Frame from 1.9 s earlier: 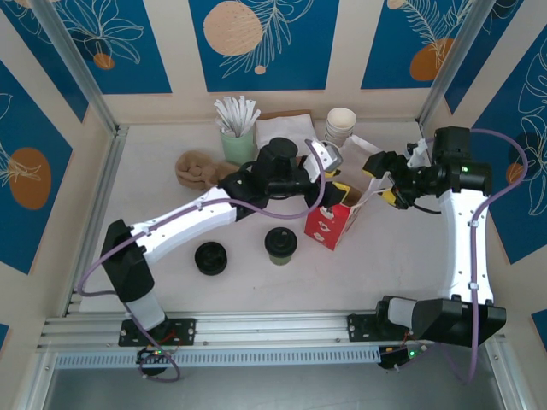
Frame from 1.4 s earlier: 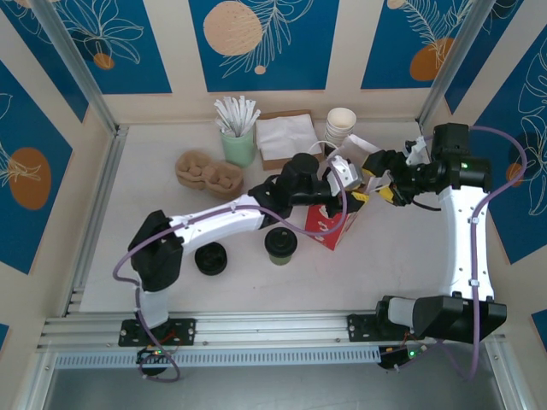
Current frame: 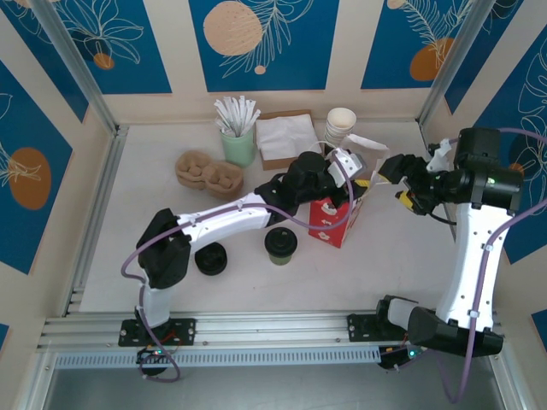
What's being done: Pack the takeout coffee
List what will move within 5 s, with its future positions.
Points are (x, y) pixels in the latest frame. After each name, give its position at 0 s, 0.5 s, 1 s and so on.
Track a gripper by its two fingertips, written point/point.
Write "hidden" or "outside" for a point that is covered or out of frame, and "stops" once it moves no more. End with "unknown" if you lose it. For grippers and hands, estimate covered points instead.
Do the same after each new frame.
red and white paper bag: (346, 190) (345, 190) (345, 190) (343, 190) (334, 190) (331, 191) (331, 192) (331, 196) (334, 195) stops
brown pulp cup carrier: hidden hidden (339, 205) (338, 205) (330, 204) (332, 201) (332, 199) (329, 198) (330, 203) stops
robot's left gripper: (361, 172)/(368, 183) (347, 157)/(359, 172) (285, 151)/(308, 166) (248, 184)/(272, 198) (242, 219)/(269, 235) (258, 229)/(282, 249) (263, 232)/(287, 253) (259, 231)/(284, 252) (262, 228)/(287, 249) (266, 227)/(293, 244) (266, 231)/(294, 246)
robot's right gripper: (380, 174)/(397, 194) (386, 136)/(403, 154) (379, 140)/(399, 154) (373, 157)/(384, 164) (364, 159)/(365, 160) (364, 152)/(365, 152) (362, 156)/(363, 156) (361, 162)/(362, 162) (366, 164)/(367, 164) (369, 166)/(369, 166) (371, 165)/(372, 165)

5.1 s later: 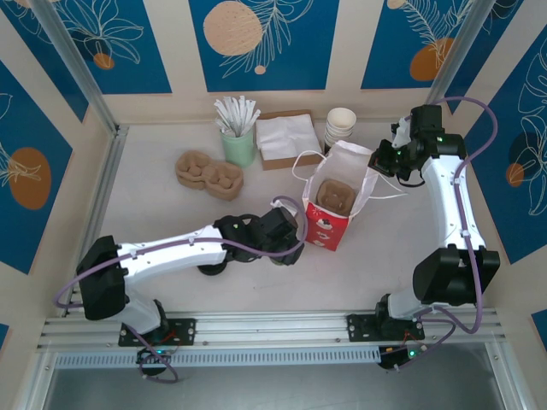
red and white paper bag: (338, 195) (338, 195) (338, 195) (338, 195) (338, 195) (338, 195) (338, 196) (331, 196) (309, 190) (302, 197) (298, 202)
brown pulp cup carrier: (332, 207) (331, 207) (330, 207) (330, 207) (330, 207) (330, 207) (330, 208) (324, 206) (299, 200) (297, 210) (292, 217)
green coffee cup with black lid: (280, 245) (280, 245) (280, 245) (280, 245) (281, 245) (282, 245) (284, 244) (275, 223) (264, 185) (259, 173) (280, 169)
robot's left gripper: (267, 232)/(294, 247) (268, 236)/(292, 249) (270, 236)/(293, 249) (270, 236)/(294, 249) (272, 234)/(296, 247) (272, 235)/(295, 248) (276, 235)/(295, 246) (264, 215)/(284, 226) (245, 174)/(268, 186) (237, 167)/(260, 179) (263, 161)/(285, 174)
robot's right gripper: (371, 165)/(372, 165) (371, 165)/(372, 165) (371, 164)/(372, 165) (370, 165)/(371, 165) (370, 165)/(371, 165) (370, 165)/(371, 165) (370, 165)/(371, 166) (367, 162)/(367, 162) (346, 160)/(346, 160) (341, 165)/(341, 165) (335, 170)/(335, 170)

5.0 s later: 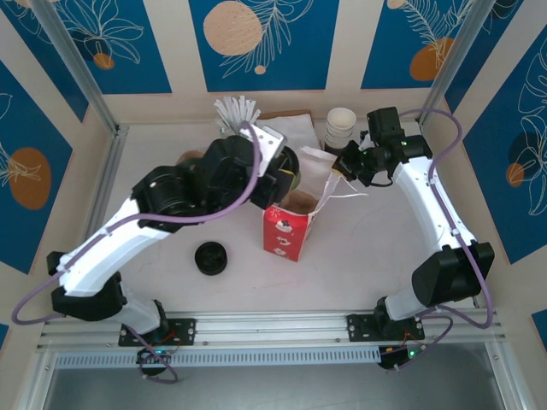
red and white paper bag: (298, 202) (291, 208) (287, 212) (289, 212) (295, 228) (292, 220) (291, 219) (293, 220) stops
brown pulp cup carrier: (292, 217) (284, 223) (281, 225) (283, 223) (291, 237) (289, 231) (286, 229) (287, 230) (286, 233) stops
green coffee cup with black lid: (280, 169) (301, 180) (302, 184) (299, 194) (300, 200) (299, 200) (299, 196) (297, 206) (296, 209) stops
robot's left gripper: (264, 161)/(286, 174) (289, 170)/(308, 181) (293, 171)/(312, 183) (290, 183)/(308, 194) (290, 188)/(308, 198) (289, 187)/(307, 197) (291, 184)/(309, 195) (289, 194)/(305, 206) (287, 197)/(304, 209) (284, 196)/(301, 207) (280, 197)/(297, 208)
robot's right gripper: (334, 170)/(335, 170) (331, 181)/(331, 181) (322, 182)/(323, 182) (322, 180)/(323, 180) (329, 198)/(330, 199) (328, 188)/(328, 188) (324, 186)/(324, 186) (323, 189)/(324, 189) (323, 190)/(324, 190) (324, 191)/(325, 191) (323, 195)/(323, 195)

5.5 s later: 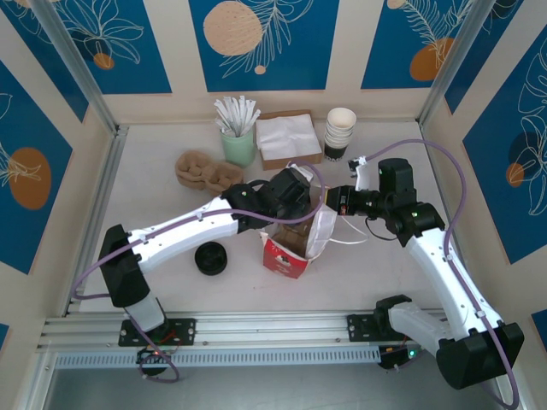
red and white paper bag: (297, 224) (296, 223) (295, 223) (294, 222) (296, 225) (297, 226) (304, 228) stops
brown pulp cup carrier: (292, 234) (292, 234) (292, 233) (291, 233) (292, 235) (293, 236) (298, 238) (301, 240) stops
green coffee cup with black lid: (293, 210) (295, 210) (296, 210) (297, 210) (297, 213) (300, 218) (306, 223) (310, 224) (313, 226) stops
robot's left gripper: (283, 195)/(301, 205) (286, 194)/(303, 205) (288, 197)/(305, 207) (289, 199)/(306, 209) (291, 202)/(308, 212) (294, 204)/(310, 213) (301, 208)/(317, 218) (304, 209)/(319, 219) (308, 211)/(323, 223) (308, 213)/(322, 225) (306, 215)/(320, 227)
robot's right gripper: (323, 196)/(324, 196) (323, 194)/(323, 194) (323, 193)/(323, 193) (322, 192)/(322, 192) (322, 193)/(323, 193) (324, 194)/(325, 194) (334, 200)/(334, 200) (339, 204)/(340, 204) (343, 207)/(344, 207) stops

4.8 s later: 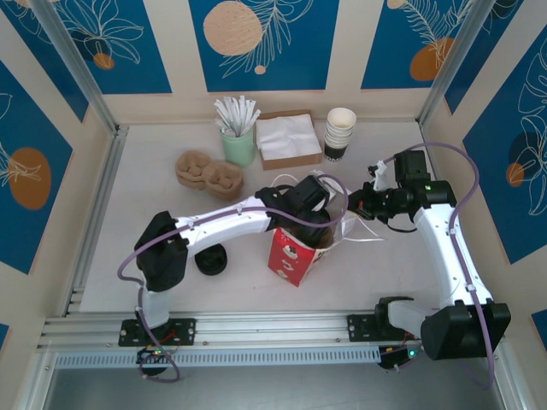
red and white paper bag: (309, 231) (307, 231) (304, 231) (304, 231) (303, 231) (303, 231) (308, 232) (308, 230) (304, 227) (296, 223) (292, 217)
brown pulp cup carrier: (303, 242) (302, 242) (301, 242) (300, 242) (300, 242) (301, 242) (304, 244) (301, 240) (296, 236) (292, 233) (291, 231)
green coffee cup with black lid: (312, 228) (311, 228) (309, 226) (309, 227) (309, 227) (308, 224) (308, 227) (303, 220) (297, 215) (293, 216) (292, 214)
robot's left gripper: (307, 214)/(321, 226) (306, 215)/(320, 227) (302, 213)/(320, 227) (299, 212)/(322, 229) (299, 208)/(325, 227) (304, 197)/(330, 216) (294, 156)/(323, 171) (232, 126)/(268, 133) (220, 137)/(256, 144) (201, 128)/(239, 131) (195, 113)/(234, 113)
robot's right gripper: (344, 207)/(345, 207) (343, 205)/(344, 206) (340, 204)/(341, 204) (339, 206)/(340, 206) (340, 206)/(340, 206) (341, 202)/(342, 203) (339, 198)/(339, 199) (332, 191)/(333, 191) (327, 190)/(327, 190) (316, 185)/(316, 185) (312, 178)/(319, 180)

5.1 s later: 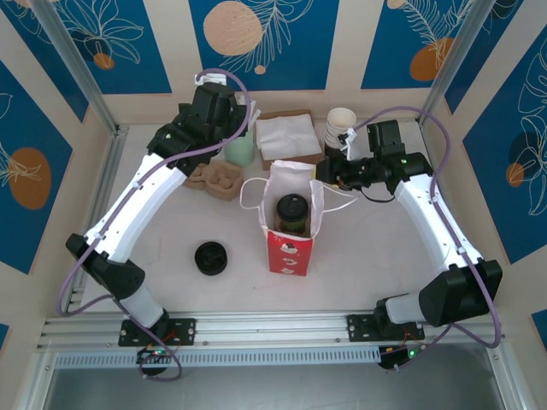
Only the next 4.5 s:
robot's left gripper: (196, 109)/(234, 110) (208, 95)/(246, 99) (222, 108)/(257, 114) (219, 111)/(251, 114) (222, 104)/(239, 103) (225, 97)/(240, 95) (220, 96)/(235, 93) (221, 96)/(229, 95) (224, 96)/(229, 96) (222, 81)/(225, 80)
robot's right gripper: (313, 175)/(320, 178) (338, 152)/(347, 159) (340, 142)/(348, 152) (338, 147)/(346, 155) (340, 146)/(348, 153) (341, 144)/(349, 152) stops

